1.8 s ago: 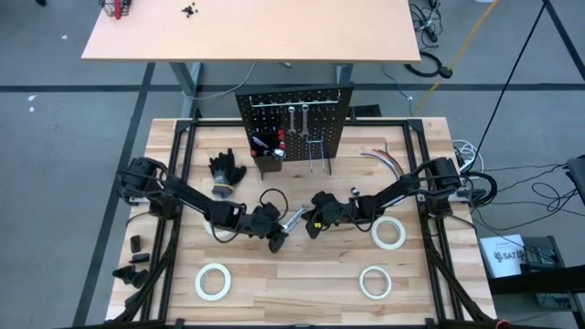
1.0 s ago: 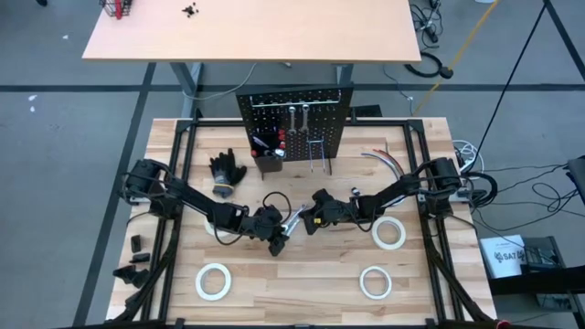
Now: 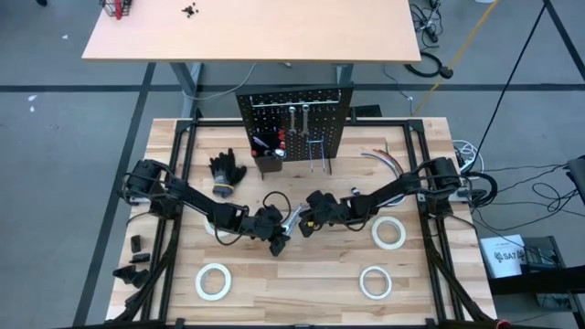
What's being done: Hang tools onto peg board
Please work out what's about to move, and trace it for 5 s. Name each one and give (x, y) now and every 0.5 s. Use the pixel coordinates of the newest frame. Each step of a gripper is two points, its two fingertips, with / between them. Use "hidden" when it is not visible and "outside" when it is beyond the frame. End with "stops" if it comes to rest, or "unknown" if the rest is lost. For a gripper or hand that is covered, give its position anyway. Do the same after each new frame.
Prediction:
larger silver wrench: (293, 223) (293, 223) (290, 224) (284, 227) (282, 225) (284, 209) (285, 194) (287, 188) (288, 189) (292, 185) (300, 176)
robot's left gripper: (280, 233)/(285, 241) (278, 234)/(282, 241) (279, 237)/(279, 238) (273, 236)/(273, 236) (268, 239)/(268, 239) (273, 223)/(273, 223) (280, 202)/(280, 202) (286, 200)/(286, 200) (286, 199)/(286, 199) (287, 195)/(287, 195) (288, 192)/(288, 192)
robot's right gripper: (304, 214)/(304, 214) (305, 215)/(305, 215) (303, 216)/(303, 216) (293, 223)/(294, 223) (299, 236)/(301, 230) (307, 233)/(308, 228) (299, 217)/(298, 212) (287, 204)/(287, 194) (284, 206)/(284, 194) (284, 196)/(285, 189) (284, 188)/(285, 186)

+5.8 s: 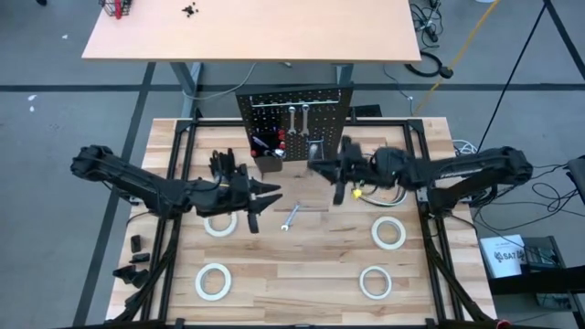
larger silver wrench: (312, 160) (316, 136) (319, 126) (318, 123) (319, 120) stops
robot's left gripper: (282, 187)/(284, 195) (281, 191)/(282, 199) (281, 191)/(282, 198) (280, 189)/(282, 196) (280, 189)/(282, 196) (280, 190)/(282, 198) (278, 200)/(279, 208) (265, 218)/(265, 224) (270, 225)/(271, 231) (275, 232)/(276, 238) (275, 232)/(276, 238)
robot's right gripper: (307, 165)/(307, 165) (314, 137)/(314, 136) (317, 129)/(317, 129) (314, 128)/(314, 128) (316, 123)/(317, 122) (318, 125)/(321, 121) (318, 133)/(321, 127) (321, 187)/(323, 181) (304, 212)/(306, 207) (301, 204)/(301, 204) (301, 197)/(301, 197)

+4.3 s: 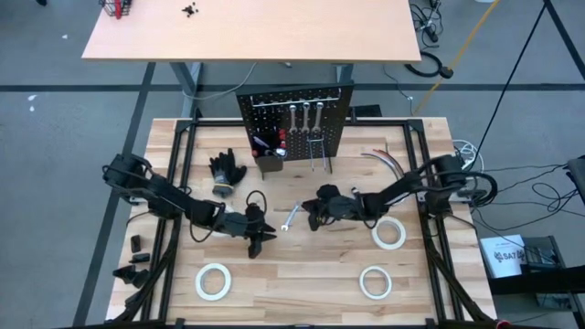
robot's left gripper: (275, 232)/(276, 238) (275, 232)/(276, 238) (276, 232)/(277, 237) (276, 231)/(277, 237) (276, 233)/(276, 238) (275, 233)/(276, 238) (276, 232)/(276, 238) (274, 227)/(276, 230) (276, 219)/(281, 227) stops

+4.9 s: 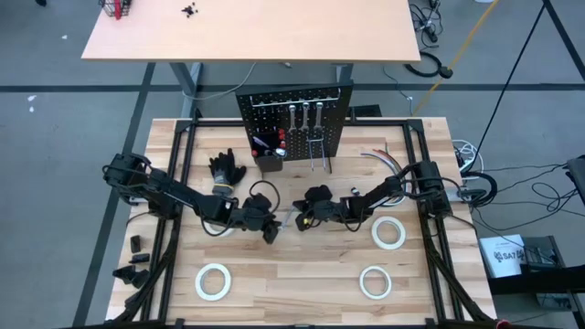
smaller silver wrench: (286, 220) (286, 219) (286, 217) (285, 216) (284, 215) (282, 215) (275, 220) (276, 226) (282, 206) (278, 178) (292, 181)
robot's left gripper: (276, 217)/(281, 224) (275, 215)/(281, 220) (276, 216)/(282, 223) (277, 218)/(283, 225) (276, 217)/(280, 222) (277, 218)/(278, 219) (272, 223)/(273, 224) (272, 228)/(273, 228) (277, 210)/(277, 211) (273, 185)/(274, 186) (286, 187)/(287, 189)
robot's right gripper: (297, 207)/(297, 207) (297, 207)/(297, 207) (297, 208)/(297, 208) (297, 208)/(297, 208) (297, 208)/(297, 208) (295, 210)/(295, 210) (293, 210)/(294, 209) (292, 207)/(293, 205) (293, 200)/(293, 195) (292, 201)/(293, 192) (296, 189)/(298, 181)

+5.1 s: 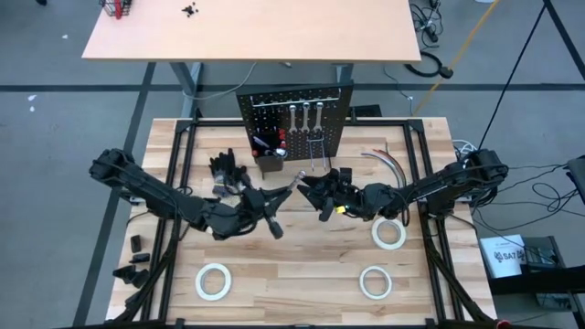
smaller silver wrench: (295, 182) (304, 174) (306, 173) (308, 171) (309, 174) (326, 150) (333, 131) (326, 122) (329, 122) (330, 120) (330, 117)
robot's left gripper: (289, 188)/(290, 189) (297, 182)/(298, 183) (300, 181)/(301, 183) (303, 180)/(304, 181) (293, 176)/(299, 184) (291, 197)/(292, 207) stops
robot's right gripper: (297, 186)/(300, 178) (297, 186)/(300, 178) (299, 181)/(301, 176) (301, 175)/(301, 174) (305, 173)/(305, 173) (326, 154)/(326, 154) (330, 133)/(330, 133) (324, 124)/(324, 124) (326, 125)/(326, 125) (328, 121)/(328, 120) (330, 124)/(331, 121)

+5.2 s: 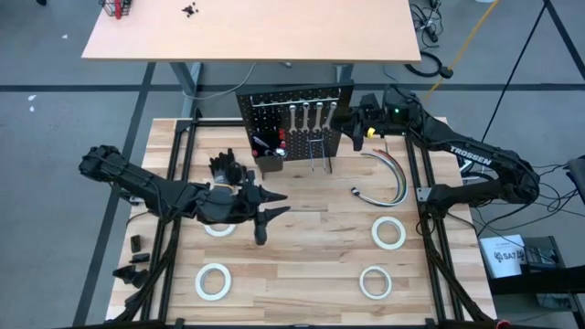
robot's left gripper: (288, 197)/(291, 207) (284, 201)/(286, 210) (277, 194)/(278, 204) (267, 185)/(268, 196) (259, 193)/(261, 202) (253, 216)/(254, 224) (228, 228)/(232, 234) (227, 230)/(231, 236) (235, 222)/(238, 228) (237, 221)/(240, 228) (234, 216)/(241, 227)
robot's right gripper: (330, 125)/(332, 121) (338, 133)/(340, 129) (335, 158)/(337, 153) (321, 173)/(323, 167) (301, 203)/(303, 196) (297, 216)/(299, 208) stops

